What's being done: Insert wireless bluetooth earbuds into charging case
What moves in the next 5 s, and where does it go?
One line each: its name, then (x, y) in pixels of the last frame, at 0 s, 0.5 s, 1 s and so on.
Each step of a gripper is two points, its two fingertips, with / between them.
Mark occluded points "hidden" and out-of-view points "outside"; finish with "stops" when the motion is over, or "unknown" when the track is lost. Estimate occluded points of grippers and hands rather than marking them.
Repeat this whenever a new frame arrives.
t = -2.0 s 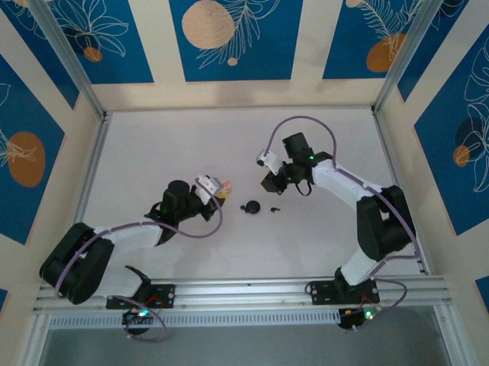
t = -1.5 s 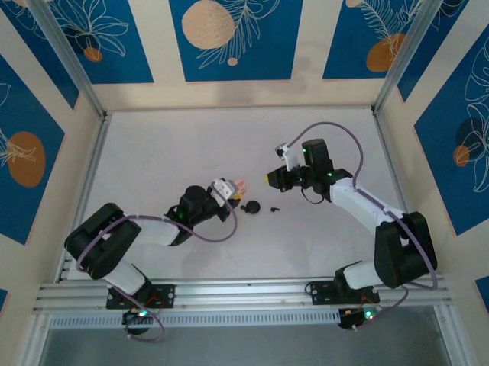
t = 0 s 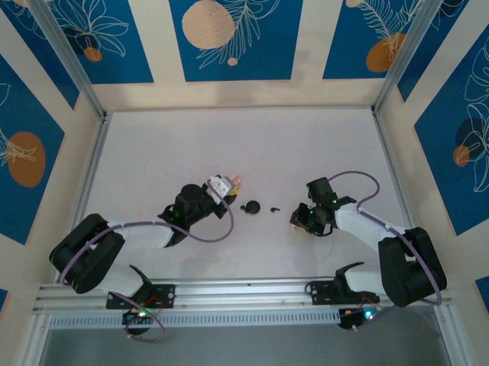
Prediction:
pink charging case: (236, 182) (233, 181) (232, 181) (232, 181) (232, 181) (231, 181) (243, 189) (254, 195) (261, 192) (262, 190) (261, 188)
pink earbud: (294, 228) (293, 228) (293, 228) (293, 228) (293, 228) (293, 228) (287, 214) (282, 203) hidden (267, 186) hidden
robot's left gripper: (234, 186)/(236, 189) (231, 186)/(233, 189) (230, 186)/(233, 188) (229, 187)/(231, 189) (229, 186)/(232, 189) (229, 187)/(231, 189) (241, 194)/(243, 196) (253, 198)/(255, 201) (260, 197)/(262, 199) (262, 194)/(264, 196) (263, 192)/(265, 194)
robot's right gripper: (300, 220)/(305, 222) (297, 205)/(304, 207) (296, 212)/(304, 211) (295, 222)/(303, 221) (295, 224)/(302, 223) (297, 224)/(302, 223) (293, 207)/(297, 207) (288, 191)/(292, 192) (282, 177)/(286, 178) (272, 178)/(275, 178) (271, 179)/(274, 179)

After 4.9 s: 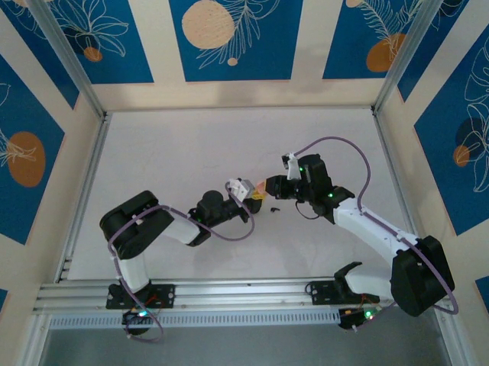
robot's right gripper: (271, 179)/(274, 179) (270, 180)/(274, 181) (269, 181)/(278, 182) (281, 171)/(289, 171) (282, 186)/(286, 187) (279, 191)/(283, 193) (275, 188)/(278, 190) (272, 191)/(274, 192) (269, 193)/(271, 194) (267, 192)/(270, 194) (268, 185)/(272, 186)

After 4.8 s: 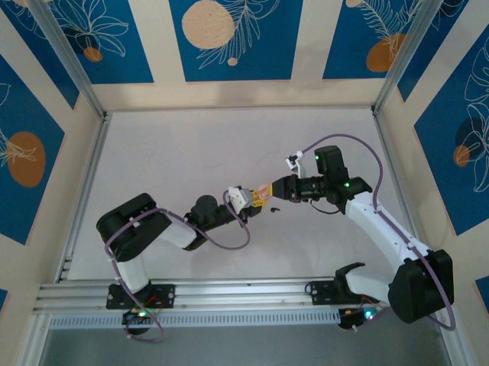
pink charging case: (264, 192) (263, 194) (261, 195) (265, 196) (273, 197) (273, 197) (273, 197) (273, 197) (260, 186) (228, 175) (212, 179)
robot's left gripper: (264, 196)/(266, 199) (264, 196)/(265, 199) (262, 197)/(264, 200) (263, 198)/(265, 201) (271, 200)/(272, 204) (271, 201)/(272, 204) (271, 200)/(272, 203) (271, 197)/(272, 201) (264, 188)/(266, 191) (215, 173)/(217, 173) (211, 187)/(213, 187)
robot's right gripper: (271, 187)/(275, 189) (268, 185)/(274, 186) (269, 188)/(275, 188) (270, 182)/(277, 182) (275, 175)/(284, 173) (271, 182)/(278, 180) (271, 185)/(277, 184) (275, 190)/(280, 187) (286, 175)/(293, 173) (281, 177)/(287, 176) (273, 182)/(280, 181)

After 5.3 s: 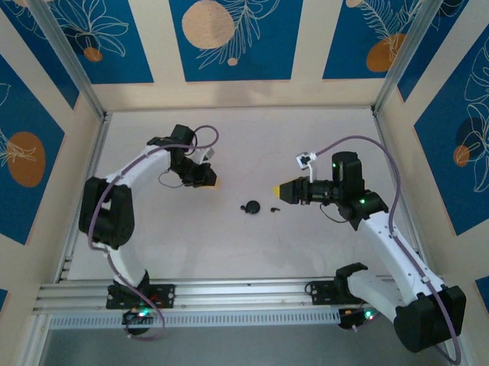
pink charging case: (215, 184) (208, 188) (201, 193) (199, 194) (199, 194) (199, 194) (199, 194) (199, 194) hidden hidden hidden
robot's left gripper: (213, 186)/(215, 186) (206, 192)/(208, 191) (199, 193)/(203, 192) (189, 193)/(198, 191) (185, 180)/(196, 180) (217, 197)/(230, 200) (241, 199)/(253, 203) (247, 201)/(260, 205) (250, 203)/(263, 207) stops
robot's right gripper: (277, 184)/(283, 182) (277, 184)/(284, 183) (276, 183)/(283, 181) (276, 184)/(283, 182) (282, 181)/(289, 181) (293, 182)/(301, 184) (302, 185)/(309, 187) stops

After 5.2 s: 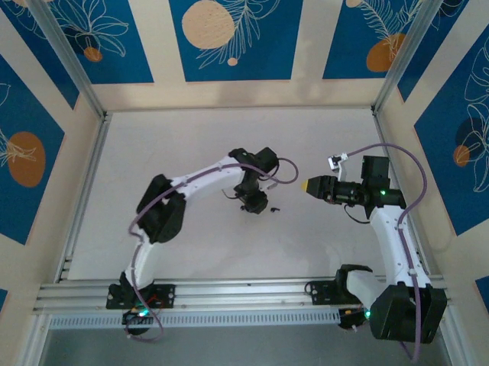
black round charging case: (254, 207) hidden hidden hidden hidden hidden (267, 194) (267, 193) (264, 190) (259, 193) (257, 192)
robot's left gripper: (250, 202)/(257, 210) (248, 208)/(250, 220) (252, 212)/(251, 224) (255, 211)/(254, 223) (256, 212)/(255, 224) (258, 209)/(257, 223) (250, 187)/(254, 212) (246, 178)/(250, 200) (253, 187)/(253, 205) (254, 188)/(253, 202) (254, 192)/(254, 196)
robot's right gripper: (306, 184)/(312, 187) (295, 189)/(300, 193) (273, 206)/(278, 209) (264, 213)/(269, 216) (257, 215)/(262, 218) (256, 214)/(259, 215) (268, 199)/(270, 199) (270, 190)/(271, 188) (268, 188)/(268, 184) (262, 193)/(262, 189) (260, 192)/(261, 188)

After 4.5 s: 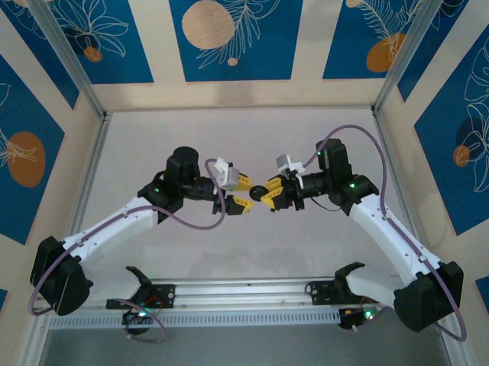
black round charging case: (259, 193) (257, 192) (252, 196) (253, 197) (253, 197) (254, 198) (254, 199) (252, 197) (253, 196) (250, 198) (247, 200)
robot's left gripper: (254, 188)/(253, 202) (254, 192)/(254, 196) (249, 194)/(249, 198) (247, 196)/(247, 199) (247, 196)/(247, 200) (248, 190)/(248, 205) (250, 191)/(250, 206) (250, 196)/(250, 202) (250, 198)/(250, 204) (249, 200)/(250, 205) (238, 202)/(239, 206)
robot's right gripper: (262, 193)/(262, 189) (260, 192)/(261, 188) (266, 192)/(269, 179) (258, 194)/(261, 180) (255, 194)/(256, 186) (261, 194)/(261, 191) (258, 193)/(258, 189) (257, 192)/(257, 185) (263, 176)/(266, 167) (267, 178)/(271, 166) (275, 181)/(283, 177)

